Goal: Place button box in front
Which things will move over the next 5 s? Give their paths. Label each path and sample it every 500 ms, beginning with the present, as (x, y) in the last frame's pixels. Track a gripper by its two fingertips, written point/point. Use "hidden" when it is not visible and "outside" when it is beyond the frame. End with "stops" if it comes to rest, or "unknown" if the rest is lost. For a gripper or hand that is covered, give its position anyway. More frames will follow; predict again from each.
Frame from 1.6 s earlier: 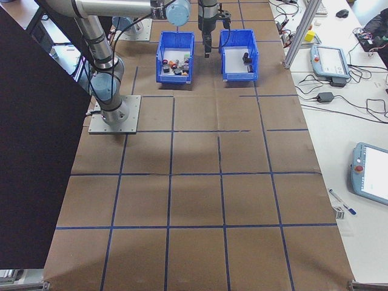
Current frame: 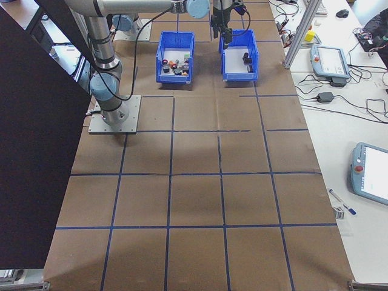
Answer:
blue bin of coloured buttons: (175, 58) (175, 58) (175, 58) (175, 58) (175, 58) (175, 58) (175, 58) (177, 57) (178, 55) (180, 54) (204, 45)
blue bin with dark cylinders: (239, 55) (239, 55) (239, 55) (239, 55) (239, 55) (239, 55) (243, 54) (247, 62) (250, 73) (253, 83) (241, 94)
left gripper: (227, 45)/(216, 38) (229, 40)/(215, 35) (231, 35)/(215, 33) (230, 34)/(216, 34) (227, 39)/(218, 39) (225, 44)/(221, 44) (228, 41)/(225, 41) (230, 49)/(227, 49) (232, 59)/(229, 59) (234, 70)/(231, 70) (222, 80)/(219, 80)
right gripper: outside outside outside outside outside (147, 38)/(164, 38) (149, 40)/(166, 41) (153, 41)/(166, 41) (158, 41)/(166, 41) (163, 41)/(167, 41) (187, 33)/(190, 33)

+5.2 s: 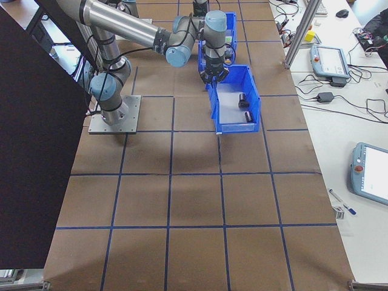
blue bin of coloured buttons: (217, 40) (230, 45) (239, 50) (240, 53) (240, 56) (240, 58) stops
blue bin with dark cylinders: (235, 99) (229, 101) (223, 102) (218, 101) (212, 101) (206, 99) (200, 94) (194, 89) (188, 80) (185, 73) (186, 68)
left gripper: (215, 85)/(212, 85) (210, 87)/(206, 87) (204, 88)/(201, 88) (199, 87)/(196, 87) (194, 87)/(191, 87) (188, 84)/(185, 84) (182, 80)/(179, 80) (177, 75)/(174, 75) (171, 67)/(168, 67) (169, 60)/(166, 60) (170, 54)/(167, 54)
right gripper: (200, 29)/(203, 29) (212, 35)/(215, 35) (221, 39)/(224, 39) (222, 42)/(225, 42) (223, 44)/(226, 44) (220, 40)/(226, 41) (214, 29)/(226, 31) (210, 20)/(226, 22) outside outside outside

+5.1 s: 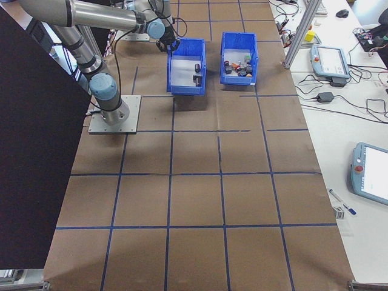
left gripper: (170, 53)/(167, 53) (171, 52)/(168, 52) (172, 50)/(169, 50) (175, 48)/(168, 49) (179, 46)/(166, 48) (185, 47)/(169, 48) (193, 52)/(179, 50) (201, 56)/(188, 51) (204, 57)/(194, 52) (203, 57)/(197, 52) (202, 57)/(200, 52)

